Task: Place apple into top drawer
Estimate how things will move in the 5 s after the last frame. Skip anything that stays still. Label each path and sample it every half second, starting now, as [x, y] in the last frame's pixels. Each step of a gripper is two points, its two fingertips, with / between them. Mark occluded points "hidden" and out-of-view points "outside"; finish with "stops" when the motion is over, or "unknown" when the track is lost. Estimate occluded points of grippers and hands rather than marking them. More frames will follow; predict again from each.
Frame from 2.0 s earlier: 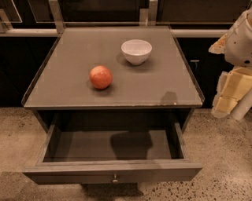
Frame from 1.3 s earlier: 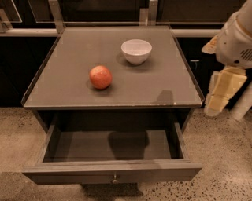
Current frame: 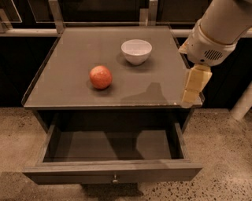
red apple: [101, 77] [101, 77] [101, 77] [101, 77] [101, 77] [101, 77] [101, 77] [101, 77] [101, 77] [99, 76] [97, 73]
robot gripper with yellow fingers: [185, 105]/[179, 50] [159, 99]/[153, 51] [140, 97]/[134, 53] [126, 97]/[118, 56] [111, 97]/[102, 58] [112, 96]/[106, 58] [113, 96]/[111, 57] [109, 93]/[110, 54] [106, 91]/[109, 54] [101, 91]/[103, 56] [98, 88]/[100, 59]

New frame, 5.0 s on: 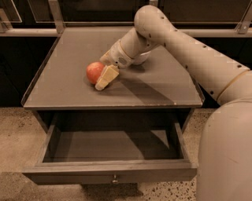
red apple: [97, 73] [97, 70] [98, 70] [101, 68] [115, 66] [137, 72] [163, 84] [162, 88] [159, 105] [158, 120] [158, 127]
robot gripper with yellow fingers: [98, 88]/[100, 59] [97, 84]/[100, 63] [98, 82]/[100, 64] [101, 81]/[103, 62] [115, 80]/[117, 59] [133, 91]/[140, 64] [154, 107]/[167, 73] [152, 110]/[166, 78] [149, 123]/[163, 97] [148, 135]/[162, 114] [149, 141]/[162, 122]

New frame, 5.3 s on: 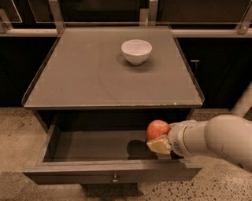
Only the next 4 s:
red apple: [159, 132] [158, 134] [157, 138] [156, 140] [156, 141] [156, 142] [156, 142] [154, 145] [153, 148]
robot gripper with yellow fingers: [149, 144]/[162, 127] [149, 146]/[161, 129] [148, 150]/[159, 134] [147, 150]/[159, 135] [147, 151]/[159, 137] [146, 152]/[158, 138] [146, 152]/[158, 138] [144, 154]/[160, 139] [141, 156]/[161, 139]

